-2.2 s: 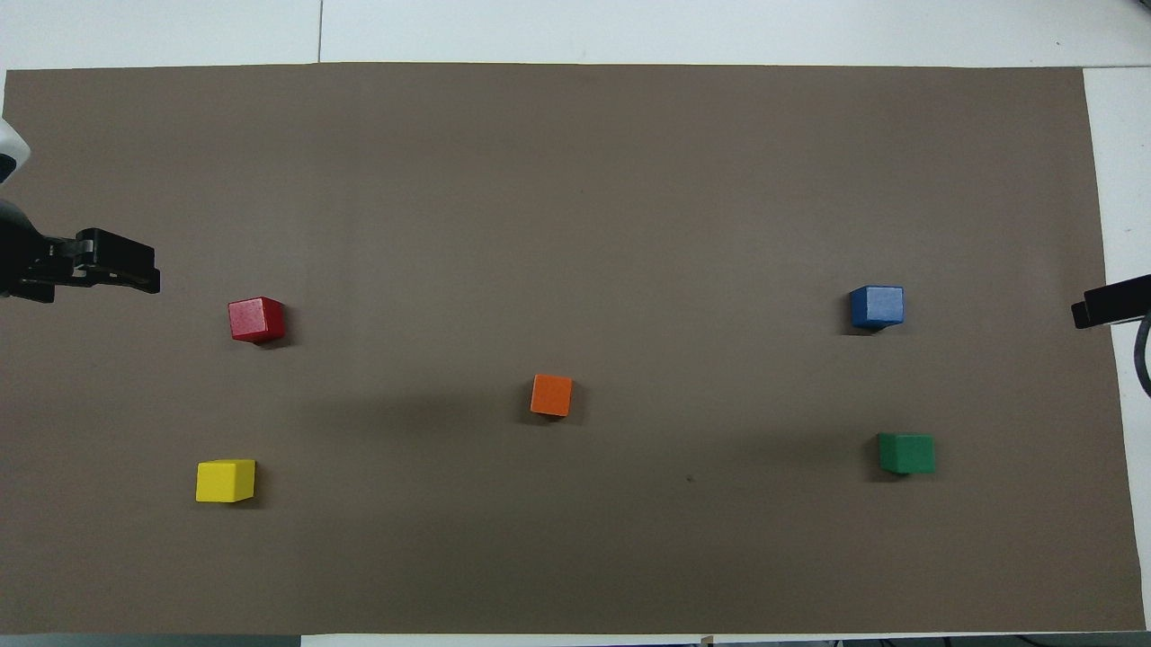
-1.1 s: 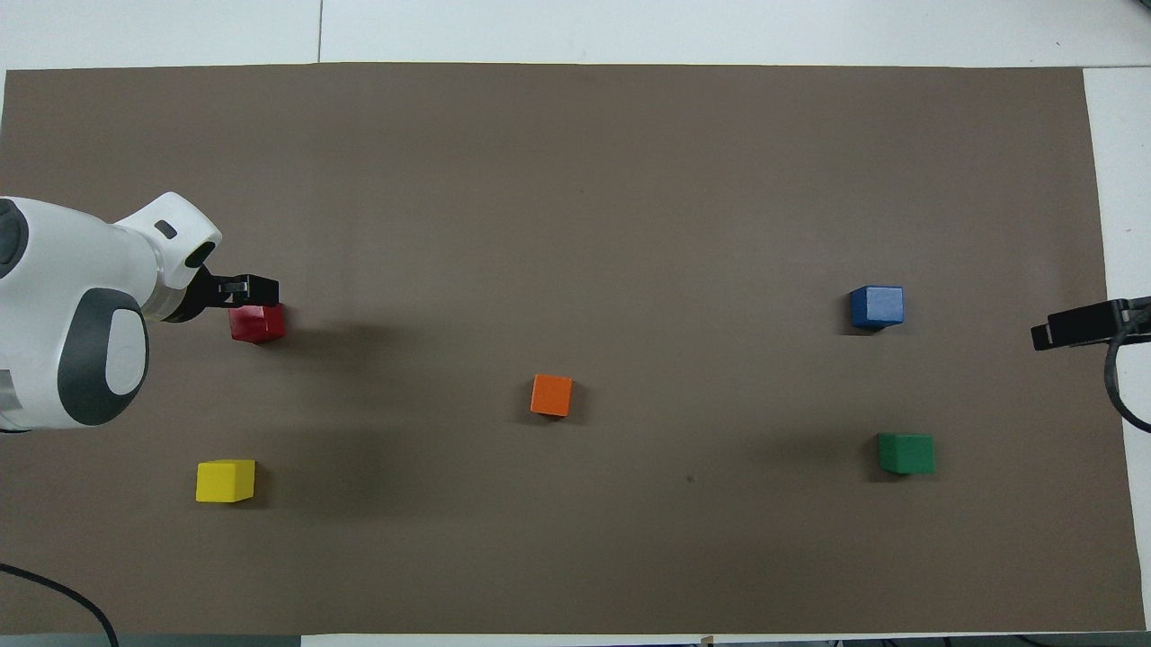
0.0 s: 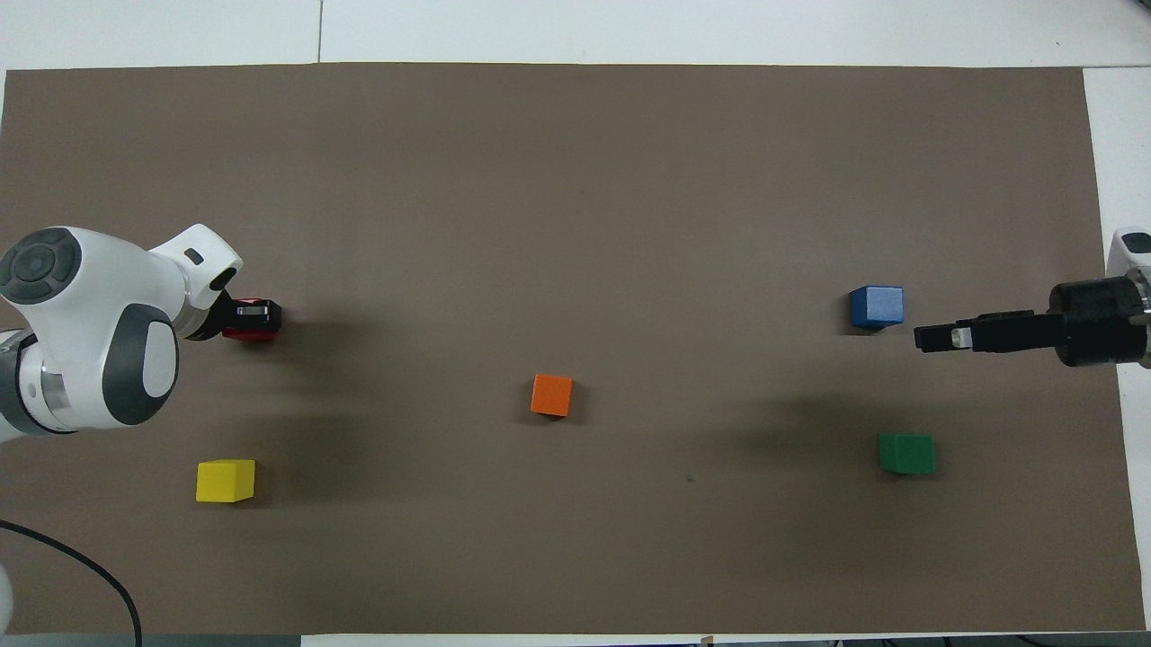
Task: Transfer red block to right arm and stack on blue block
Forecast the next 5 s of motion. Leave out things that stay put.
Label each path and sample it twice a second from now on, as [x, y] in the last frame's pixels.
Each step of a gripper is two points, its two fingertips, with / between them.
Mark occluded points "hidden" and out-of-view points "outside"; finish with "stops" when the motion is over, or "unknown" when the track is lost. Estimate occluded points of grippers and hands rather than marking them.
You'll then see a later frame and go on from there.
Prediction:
red block: [257, 320] [293, 279] [409, 291] [587, 336] [608, 367] [608, 367] [609, 368] [606, 371] [602, 372] [601, 368] [664, 334]
robot's left gripper: [273, 321]/[235, 324] [320, 259]/[288, 288] [422, 259]/[408, 317] [598, 307]/[602, 366] [615, 336]/[623, 394] [615, 336]/[623, 394] [617, 338]/[626, 396] [617, 341]/[625, 397] [611, 343]/[619, 400] [528, 296]/[550, 400] [296, 243]/[302, 342]
robot's right gripper: [911, 337]/[917, 340] [845, 373]/[896, 375] [822, 400]/[914, 401] [744, 420]/[838, 418] [685, 432]/[773, 420] [634, 405]/[715, 394] [577, 372]/[657, 367] [575, 372]/[633, 372] [573, 375]/[622, 374] [577, 369]/[626, 370] [639, 337]/[685, 335]

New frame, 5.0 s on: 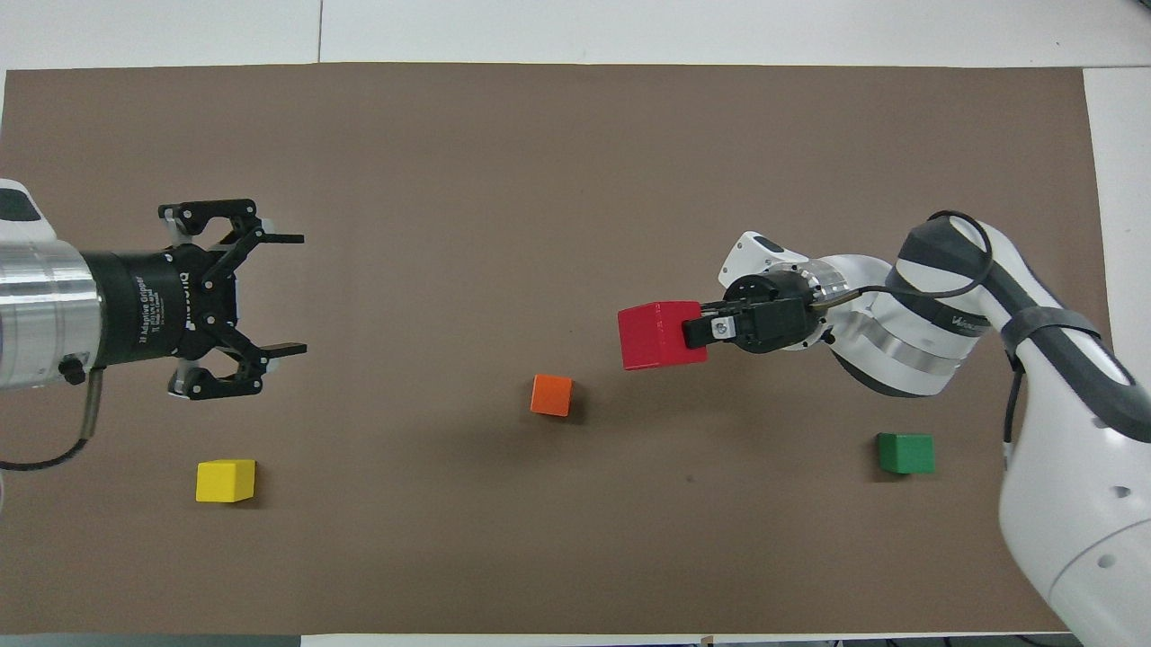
red block: [662, 334] [765, 320] [884, 358] [977, 391] [985, 341] [936, 316] [905, 303] [892, 300] [897, 298] stops
robot's left gripper: [301, 243]/[308, 343] [168, 283]/[93, 336] [152, 256]/[57, 276] [221, 290]/[127, 301] [193, 287]/[100, 285] [209, 278]/[120, 284] [204, 276]/[113, 282] [205, 274]/[113, 280] [195, 279]/[101, 286] stops
robot's right gripper: [637, 338]/[683, 335] [743, 323]/[782, 314] [876, 361]/[881, 361] [999, 394]/[963, 403] [1019, 330]/[963, 337] [960, 311]/[910, 315] [920, 299]/[878, 300] [906, 292]/[867, 292] [923, 292]/[879, 290] [938, 289]/[871, 286] [1001, 230]/[924, 242]

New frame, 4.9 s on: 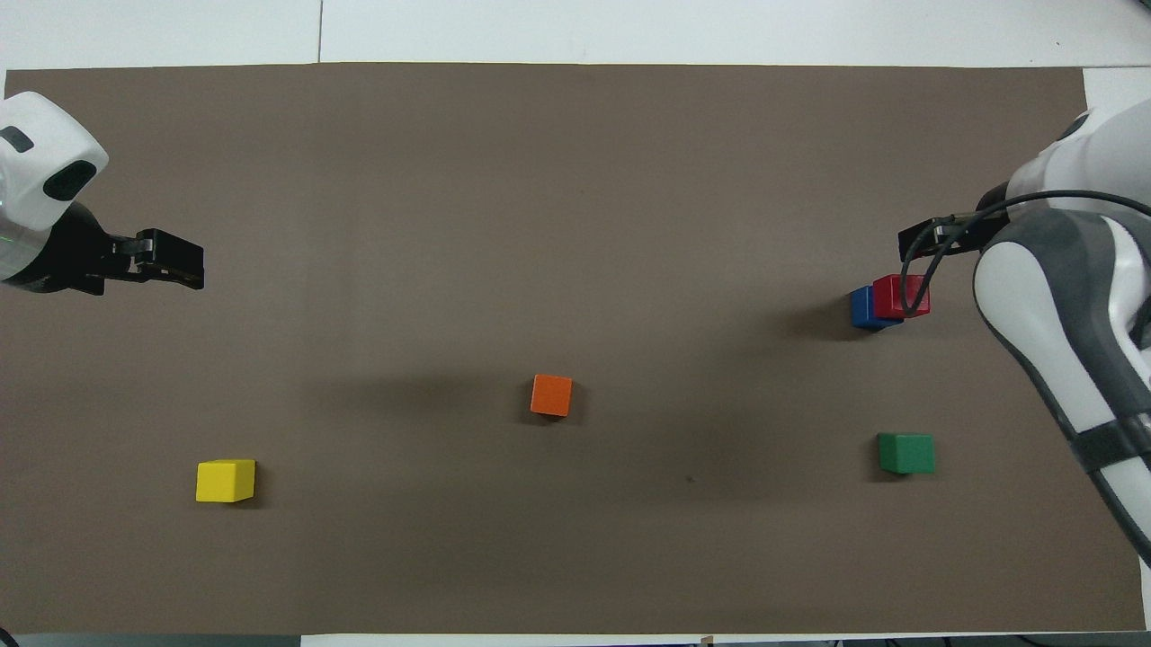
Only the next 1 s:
robot's right gripper: [984, 242]/[909, 249] [1088, 250]/[997, 268] outside/[1064, 305]

